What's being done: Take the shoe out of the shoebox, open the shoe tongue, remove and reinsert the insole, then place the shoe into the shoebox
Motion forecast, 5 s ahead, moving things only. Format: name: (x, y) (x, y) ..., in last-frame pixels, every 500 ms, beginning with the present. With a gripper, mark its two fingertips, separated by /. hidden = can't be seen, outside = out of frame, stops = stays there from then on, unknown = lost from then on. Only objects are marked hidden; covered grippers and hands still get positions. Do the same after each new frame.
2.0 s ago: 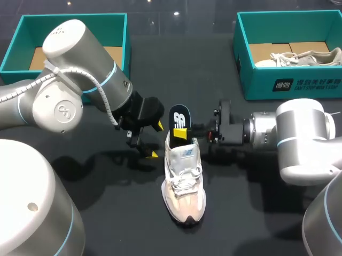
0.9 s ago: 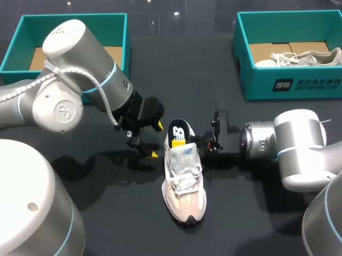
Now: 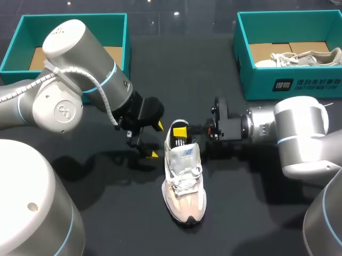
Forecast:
robot's left gripper: (160, 132)/(155, 156) (160, 132)/(155, 156) (160, 132)/(155, 156) (160, 132)/(155, 156) (160, 132)/(155, 156) (160, 132)/(155, 156) (158, 129)/(153, 153) (154, 126)/(150, 150) (144, 122)/(140, 147) (130, 119)/(125, 143) (120, 117)/(117, 141)
robot's right gripper: (173, 132)/(173, 132) (172, 144)/(172, 144) (170, 137)/(171, 133) (174, 132)/(174, 131) (173, 141)/(173, 140) (171, 139)/(173, 134) (174, 136)/(176, 130) (181, 128)/(184, 123) (190, 120)/(195, 116) (200, 112)/(204, 109) (204, 106)/(209, 105)

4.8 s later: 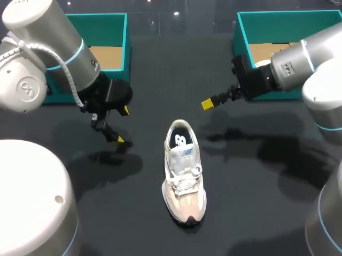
robot's left gripper: (125, 117)/(121, 141) (115, 115)/(109, 140) (106, 100)/(94, 124) (91, 89)/(74, 111) (80, 84)/(61, 105) stops
robot's right gripper: (203, 107)/(207, 105) (209, 110)/(215, 110) (207, 116)/(217, 115) (193, 128)/(204, 128) (172, 132)/(179, 133) (172, 129)/(172, 129) (171, 126)/(171, 126) (169, 130)/(169, 130) (170, 139)/(170, 139) (171, 147)/(171, 147) (175, 148)/(175, 148)

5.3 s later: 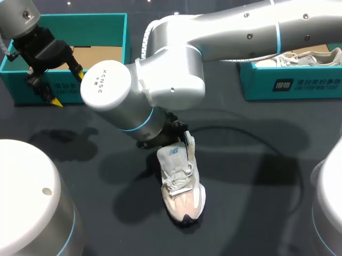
robot's right gripper: (175, 149)/(175, 148) (178, 143)/(178, 143) (180, 146)/(180, 146) (180, 145)/(180, 145) (178, 142)/(178, 142) (179, 150)/(179, 150) (181, 154)/(181, 154) (179, 153)/(179, 153) (179, 154)/(179, 154) (179, 158)/(182, 158) (175, 161)/(188, 159)

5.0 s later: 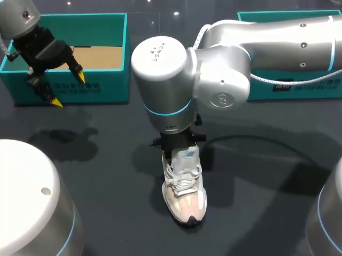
robot's right gripper: (175, 161)/(188, 159) (173, 157)/(187, 155) (168, 153)/(188, 148) (165, 153)/(193, 147) (164, 158)/(193, 152) (164, 156)/(193, 150) (166, 159)/(195, 151) (167, 163)/(196, 154) (168, 170)/(197, 160) (169, 176)/(196, 168) (181, 173)/(192, 170)

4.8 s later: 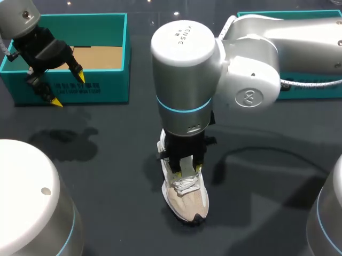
robot's right gripper: (179, 175)/(193, 171) (179, 169)/(189, 165) (180, 166)/(189, 163) (176, 169)/(185, 166) (173, 158)/(183, 154) (166, 145)/(180, 131) (164, 145)/(176, 119) (169, 136)/(172, 111) (171, 135)/(170, 109) (174, 136)/(170, 112) (173, 139)/(170, 116)

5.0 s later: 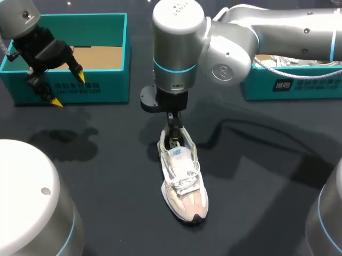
white and beige sneaker: (182, 174) (182, 172) (182, 170) (190, 159) (208, 135) (228, 114) (251, 90) (266, 65) (276, 38) (298, 19) (323, 8)
black insole with white logo: (182, 175) (182, 173) (182, 172) (189, 161) (208, 137) (228, 117) (250, 93) (265, 68) hidden hidden hidden
robot's right gripper: (173, 139)/(170, 116) (172, 141)/(169, 120) (173, 138)/(172, 129) (176, 128)/(175, 124) (196, 93)/(196, 89) (206, 85)/(205, 81) (242, 45)/(241, 40) (246, 37)/(245, 32) outside outside outside

